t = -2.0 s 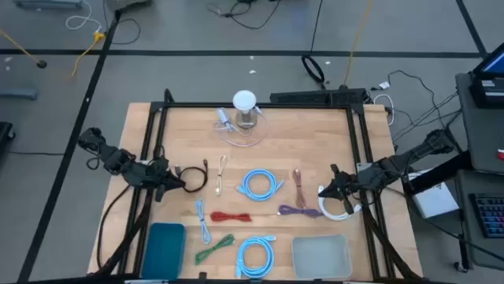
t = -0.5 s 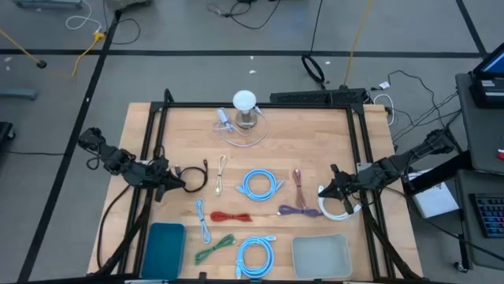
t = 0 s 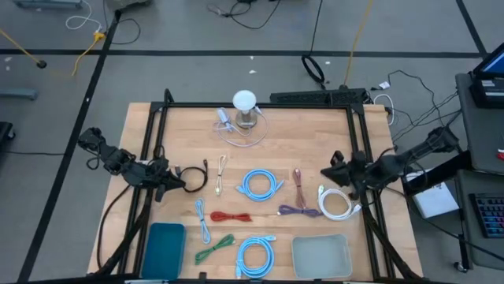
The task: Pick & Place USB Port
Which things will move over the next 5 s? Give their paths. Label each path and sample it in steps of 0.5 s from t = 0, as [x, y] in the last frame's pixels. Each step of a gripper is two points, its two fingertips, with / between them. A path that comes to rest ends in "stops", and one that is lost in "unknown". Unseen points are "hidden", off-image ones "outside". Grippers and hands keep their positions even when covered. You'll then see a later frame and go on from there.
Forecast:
robot's left gripper: [186, 185]/[186, 186] [186, 185]/[186, 186] [188, 173]/[188, 174] [172, 128]/[172, 128] [181, 139]/[181, 141] [188, 159]/[189, 161] [193, 150]/[193, 152] [193, 158]/[194, 159] [203, 165]/[204, 166] stops
robot's right gripper: [322, 170]/[322, 170] [323, 158]/[323, 158] [304, 134]/[304, 134] [294, 130]/[294, 130] [293, 130]/[293, 130] [287, 165]/[287, 165] [263, 173]/[263, 173] [283, 163]/[285, 159] [298, 177]/[301, 174] [297, 188]/[300, 185] [297, 189]/[300, 186]

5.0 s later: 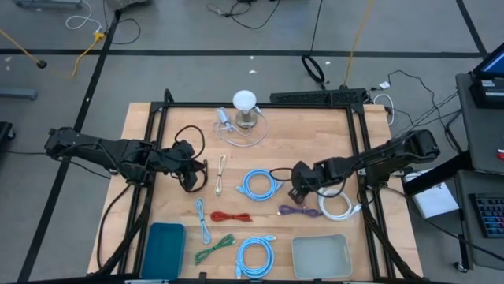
pink bundled USB cable: [299, 189] hidden hidden [288, 181] [274, 151] [257, 154] [254, 158] [253, 160] [256, 159] [260, 156] [258, 148]
robot's left gripper: [205, 166]/[205, 167] [205, 166]/[205, 167] [205, 166]/[205, 167] [205, 166]/[205, 167] [226, 152]/[226, 152] [253, 152]/[252, 157] [253, 152]/[254, 158] [251, 149]/[251, 154] [252, 149]/[252, 151] [247, 152]/[246, 155] [247, 136]/[247, 140]
robot's right gripper: [297, 189]/[300, 186] [297, 192]/[300, 190] [295, 187]/[296, 186] [287, 184]/[287, 184] [275, 150]/[275, 150] [254, 158]/[254, 158] [253, 159]/[253, 159] [254, 159]/[254, 159] [254, 160]/[254, 160] [263, 154]/[263, 154] [262, 147]/[262, 147]

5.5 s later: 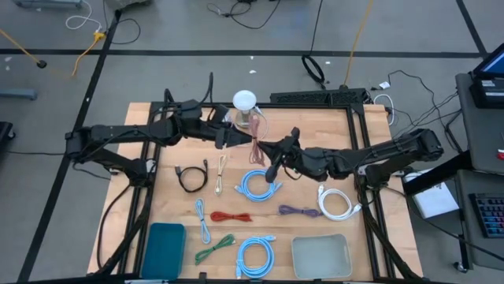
pink bundled USB cable: [256, 141] [246, 146] [231, 153] [206, 180] [193, 231] [179, 254] [171, 256] [167, 256] [165, 256] [170, 255] [172, 254]
robot's left gripper: [252, 137]/[252, 140] [253, 138]/[253, 140] [244, 148]/[244, 148] [203, 176]/[204, 176] [195, 228]/[196, 228] [180, 247]/[181, 247] [172, 250]/[173, 250] [168, 244]/[170, 244] [166, 242]/[171, 243] [172, 232]/[181, 235] [200, 194]/[207, 197]
robot's right gripper: [258, 143]/[258, 143] [248, 149]/[248, 149] [245, 163]/[245, 160] [267, 164]/[268, 155] [281, 168]/[281, 159] [280, 177]/[280, 169] [279, 184]/[279, 176] stops

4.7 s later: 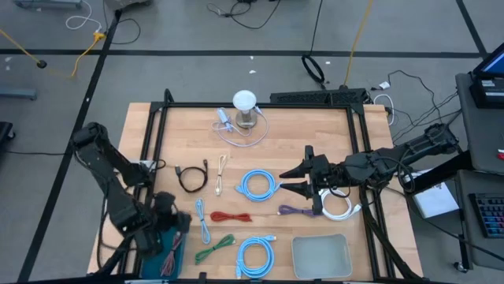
white bundled USB cable: [220, 174] [220, 174] [220, 174] [220, 174] [220, 175] [220, 175] hidden hidden [175, 241] [170, 250] [169, 250]
robot's left gripper: [185, 214]/[192, 216] [205, 177]/[212, 180] [221, 176]/[228, 180] [217, 177]/[224, 181] [214, 172]/[223, 176] [215, 176]/[224, 181] [217, 178]/[218, 178] [197, 203]/[197, 203] [177, 245]/[177, 245] [166, 253]/[167, 253] [157, 255]/[159, 255]
robot's right gripper: [280, 185]/[279, 177] [281, 188]/[280, 181] [283, 193]/[282, 185] [284, 196]/[283, 189] [284, 196]/[283, 189] [284, 196]/[283, 189] [284, 196]/[283, 189] stops

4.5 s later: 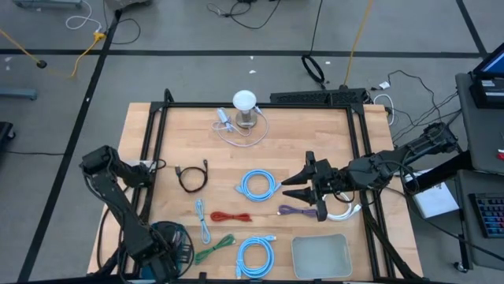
robot's left gripper: [166, 253]/[167, 253] [157, 255]/[159, 255] [154, 248]/[159, 249] [165, 256]/[166, 256] [162, 273]/[162, 273] [161, 277]/[161, 277] [168, 249]/[168, 249] [221, 217]/[222, 218] [240, 193]/[241, 193] [238, 193]/[239, 194] [231, 196]/[231, 198]
robot's right gripper: [282, 192]/[281, 184] [283, 193]/[282, 185] [283, 192]/[282, 185] [283, 192]/[282, 185] [283, 192]/[281, 185] [283, 192]/[281, 185] [283, 192]/[281, 184] [283, 192]/[281, 184] [291, 195]/[290, 187] [284, 188]/[285, 182] [304, 189]/[307, 182]

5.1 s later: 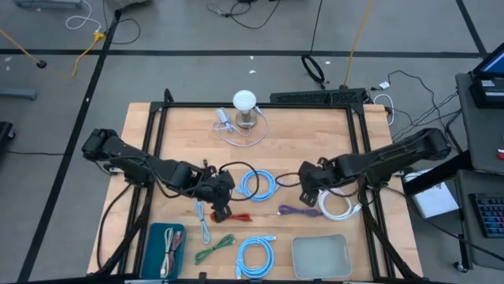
black coiled USB cable: [193, 177] [193, 177] [193, 177] [193, 177] [192, 178] [196, 176] [203, 170] [217, 162] [231, 155] stops
robot's left gripper: [230, 195]/[231, 197] [219, 184]/[220, 186] [187, 190]/[188, 192] [190, 188]/[191, 197] [188, 179]/[190, 191] [186, 187]/[187, 192] [203, 189]/[203, 189] [236, 175]/[236, 175] [246, 180]/[246, 180] [238, 179]/[238, 179] [240, 178]/[240, 179]
robot's right gripper: [303, 189]/[307, 182] [290, 190]/[292, 185] [279, 188]/[281, 183] [275, 186]/[278, 181] [274, 184]/[276, 180] [273, 184]/[275, 180] [268, 183]/[270, 179] [264, 167]/[266, 166] [251, 165]/[251, 164] [246, 168]/[246, 167] [245, 175]/[247, 173]

